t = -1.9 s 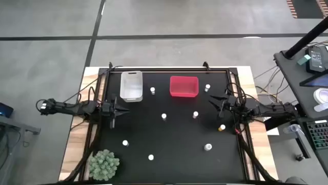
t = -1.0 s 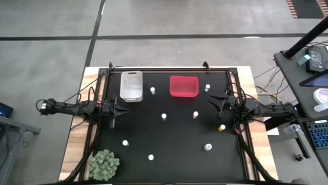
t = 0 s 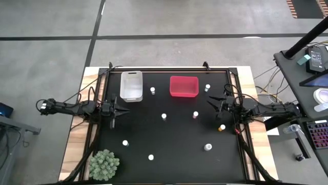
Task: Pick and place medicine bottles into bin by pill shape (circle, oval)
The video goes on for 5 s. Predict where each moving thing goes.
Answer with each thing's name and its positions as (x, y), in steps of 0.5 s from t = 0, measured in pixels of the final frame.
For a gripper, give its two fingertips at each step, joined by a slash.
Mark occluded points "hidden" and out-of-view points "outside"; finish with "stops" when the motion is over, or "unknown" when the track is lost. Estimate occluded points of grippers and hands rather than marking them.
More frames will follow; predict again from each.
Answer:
left gripper: (130, 110)/(130, 112) (128, 107)/(128, 109) (126, 105)/(126, 106) (121, 99)/(121, 101) (126, 96)/(126, 98) (145, 100)/(145, 102) (163, 110)/(161, 113) (168, 114)/(160, 116) stops
right gripper: (208, 96)/(207, 101) (209, 96)/(207, 100) (209, 95)/(208, 99) (209, 95)/(209, 98) (212, 92)/(211, 96) (216, 88)/(215, 93) (219, 86)/(218, 91) stops

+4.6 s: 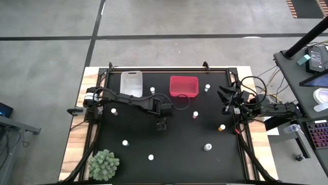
left gripper: (169, 116)/(159, 116) (167, 116)/(160, 116) (166, 117)/(161, 117) (159, 102)/(154, 102) (138, 82)/(134, 84) (131, 78)/(128, 81) (128, 78)/(125, 81) (128, 79)/(125, 82) (127, 80)/(124, 84) (128, 79)/(123, 84) (129, 78)/(122, 83)

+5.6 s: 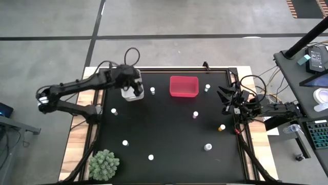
left gripper: (137, 82)/(126, 90) (145, 86)/(139, 93) (153, 89)/(152, 96) (153, 90)/(151, 97) (152, 90)/(149, 98) (151, 90)/(147, 99) (149, 89)/(144, 99) (149, 89)/(144, 99) (149, 89)/(145, 98) (149, 89)/(148, 97) (150, 89)/(150, 95)
right gripper: (218, 86)/(217, 91) (213, 87)/(212, 91) (208, 87)/(208, 91) (197, 91)/(197, 96) (186, 95)/(186, 101) (179, 98)/(181, 104) (187, 101)/(193, 106) (190, 106)/(197, 111) (192, 112)/(198, 116) stops

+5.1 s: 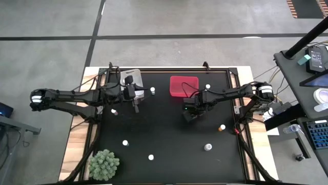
left gripper: (150, 89)/(151, 95) (149, 89)/(144, 99) stops
right gripper: (193, 114)/(197, 117) (191, 110)/(195, 113) (184, 101)/(188, 104) (178, 88)/(182, 91) (176, 80)/(179, 83) (176, 78)/(180, 81) (176, 79)/(179, 82) (175, 81)/(179, 84) (175, 81)/(179, 84) (174, 80)/(180, 84) (174, 78)/(181, 83)

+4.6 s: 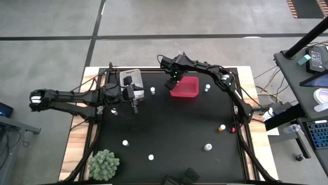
left gripper: (149, 89)/(143, 100) (149, 89)/(143, 100) (149, 89)/(143, 100) (150, 90)/(145, 99) (152, 91)/(148, 99) (154, 91)/(152, 99) (158, 93)/(152, 100) (161, 92)/(151, 97) (162, 86)/(147, 90) stops
right gripper: (174, 79)/(180, 84) (174, 78)/(181, 83) (173, 77)/(181, 82) (176, 81)/(183, 87) (181, 88)/(186, 96) (187, 95)/(189, 105) (191, 97)/(192, 107) (194, 96)/(194, 106) (195, 94)/(196, 105) stops

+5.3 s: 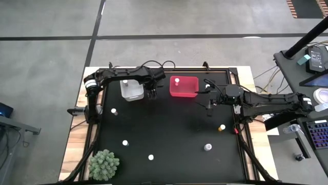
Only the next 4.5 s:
left gripper: (160, 88)/(148, 90) (155, 90)/(151, 91) (155, 90)/(151, 91) (150, 83)/(146, 85) (145, 77)/(140, 78) (138, 75)/(134, 77) (137, 77)/(133, 79) (137, 79)/(133, 81) stops

